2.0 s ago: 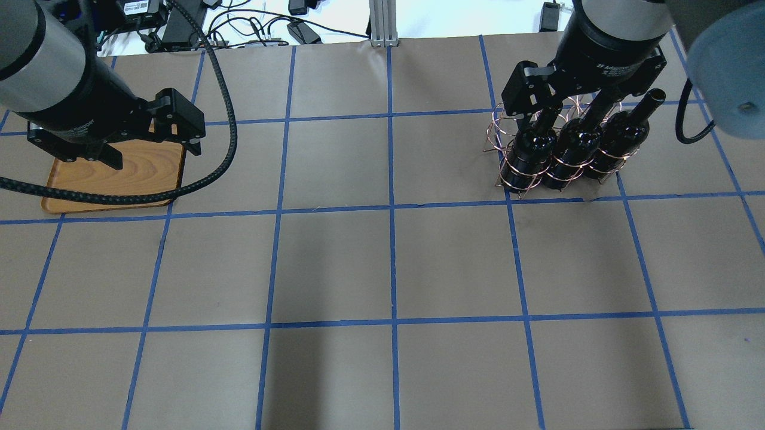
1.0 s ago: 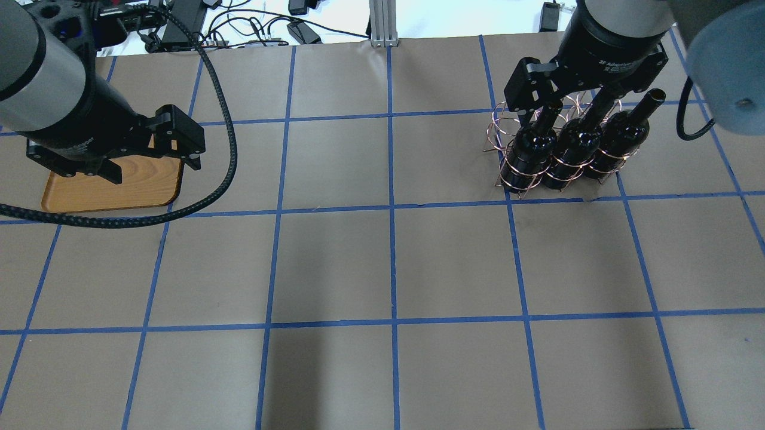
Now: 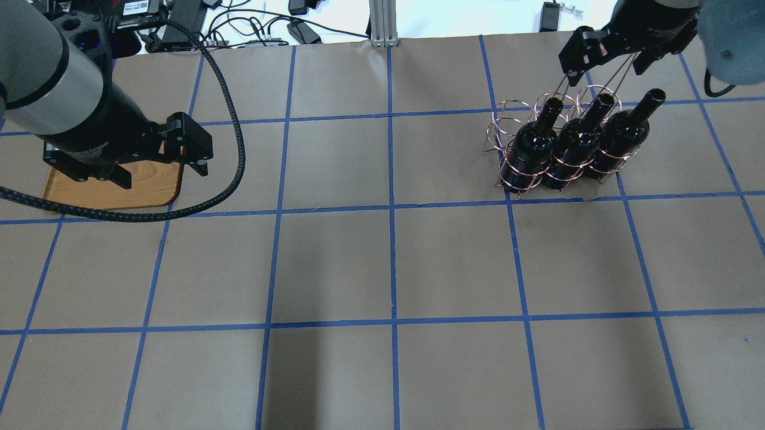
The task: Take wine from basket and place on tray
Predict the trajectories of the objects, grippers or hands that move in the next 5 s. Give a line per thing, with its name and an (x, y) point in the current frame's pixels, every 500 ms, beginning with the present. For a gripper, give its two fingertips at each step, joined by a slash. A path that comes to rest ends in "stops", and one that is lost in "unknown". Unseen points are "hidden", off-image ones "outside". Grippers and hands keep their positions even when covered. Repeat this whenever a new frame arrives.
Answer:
robot's right gripper: (574, 79)/(635, 69) (564, 91)/(621, 80) (586, 103)/(639, 93) (588, 112)/(636, 104) (586, 119)/(628, 112) (582, 124)/(620, 114) (579, 123)/(615, 114) (583, 125)/(610, 119) (583, 125)/(608, 119) (588, 124)/(604, 120) (590, 115)/(606, 111)

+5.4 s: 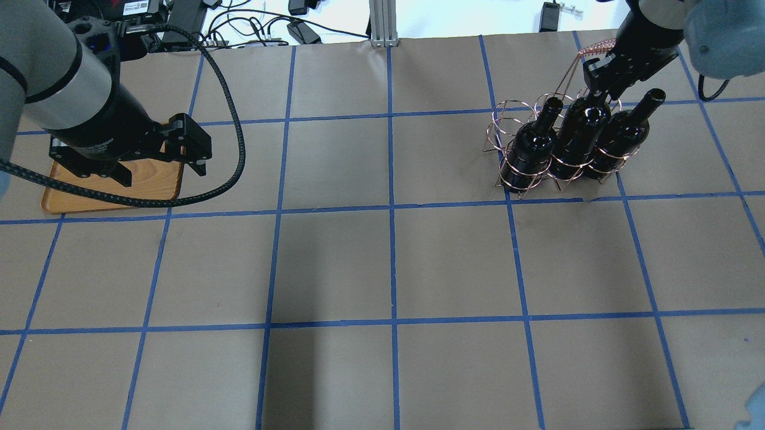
dark wine bottle: (581, 133) (579, 135) (577, 138) (575, 143) (576, 145) (576, 146) (576, 146) (576, 146) (578, 143) (586, 130) (606, 135)
robot's right gripper: (595, 99)/(611, 95) (591, 96)/(608, 92) (586, 104)/(602, 101) (584, 109)/(601, 105) (578, 111)/(611, 103) (577, 112)/(614, 104) (584, 120)/(603, 115) (585, 124)/(603, 120) (586, 120)/(603, 116) (599, 103)/(616, 99) (628, 95)/(648, 90)

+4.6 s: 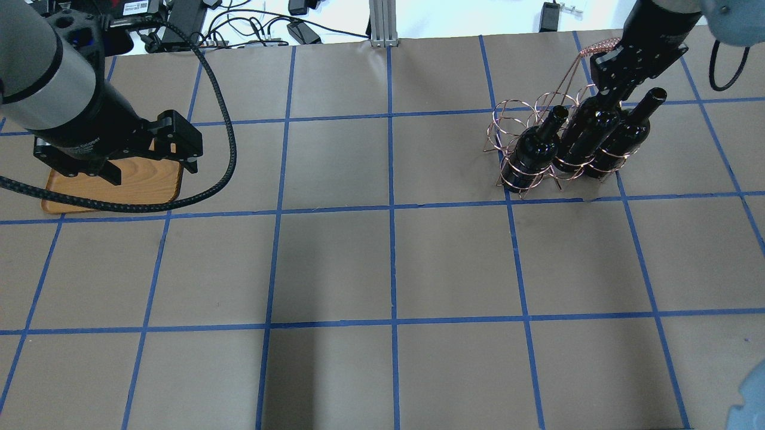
dark wine bottle: (588, 128) (610, 136) (568, 148) (482, 162) (389, 179) (331, 207) (308, 216) (295, 215) (285, 215) stops
robot's left gripper: (122, 177)/(192, 166) (121, 176)/(191, 164) (115, 174)/(185, 164) (85, 171)/(156, 160) (44, 173)/(116, 159) (26, 180)/(96, 165) (22, 179)/(93, 165) (26, 179)/(95, 164) (32, 179)/(101, 164) (34, 179)/(102, 163) (43, 186)/(112, 169)
robot's right gripper: (603, 99)/(621, 95) (633, 98)/(654, 93) (615, 115)/(637, 110) (487, 132)/(510, 129) (379, 154)/(400, 153) (313, 190)/(332, 190) (290, 209)/(309, 208) (276, 207)/(295, 206) (273, 205)/(292, 205) (265, 198)/(293, 200) (255, 184)/(310, 188)

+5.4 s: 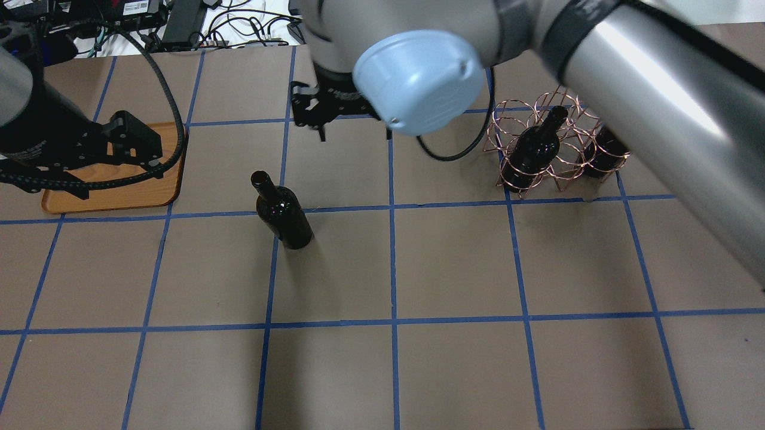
dark wine bottle: (285, 215) (285, 215) (285, 215) (285, 215) (285, 215) (284, 215) (283, 215) (249, 196) (209, 174) (142, 163) (42, 168)
robot's left gripper: (89, 192)/(158, 172) (159, 174)/(222, 159) (211, 176)/(268, 165) (230, 171)/(283, 160) (236, 186)/(288, 175) (241, 192)/(285, 183) (250, 193)/(277, 187) (250, 189)/(269, 185) (194, 153)/(214, 150) (91, 131)/(111, 131) outside
robot's right gripper: (330, 134)/(388, 133) (473, 87)/(533, 79) (507, 112)/(567, 103) (502, 113)/(563, 105) (504, 115)/(565, 105) (499, 109)/(561, 100) (495, 107)/(556, 101) (506, 107)/(567, 104) (509, 110)/(571, 106) (512, 111)/(574, 107) (514, 120)/(576, 116)

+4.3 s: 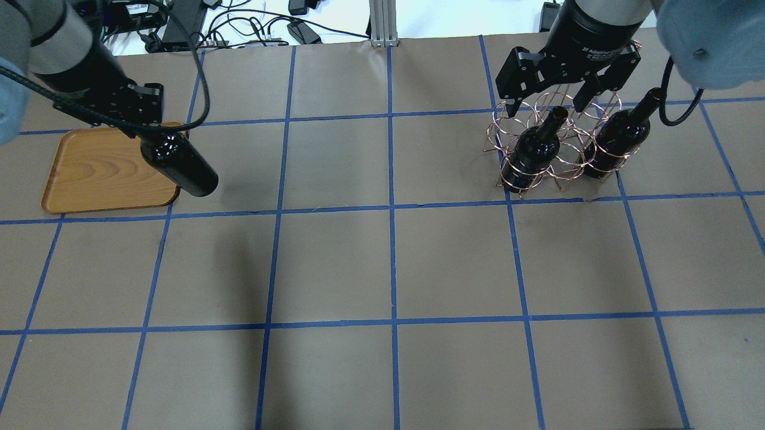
dark wine bottle: (177, 161) (77, 166) (24, 157) (21, 151) (39, 156) (50, 155) stops
robot's left gripper: (132, 133)/(153, 132) (3, 143)/(23, 144) outside outside outside outside outside outside/(58, 107) (70, 122)/(137, 108) (117, 131)/(186, 116) (148, 137)/(217, 123)
robot's right gripper: (511, 111)/(573, 107) (512, 114)/(574, 110) (523, 125)/(587, 120) (533, 125)/(598, 118) stops

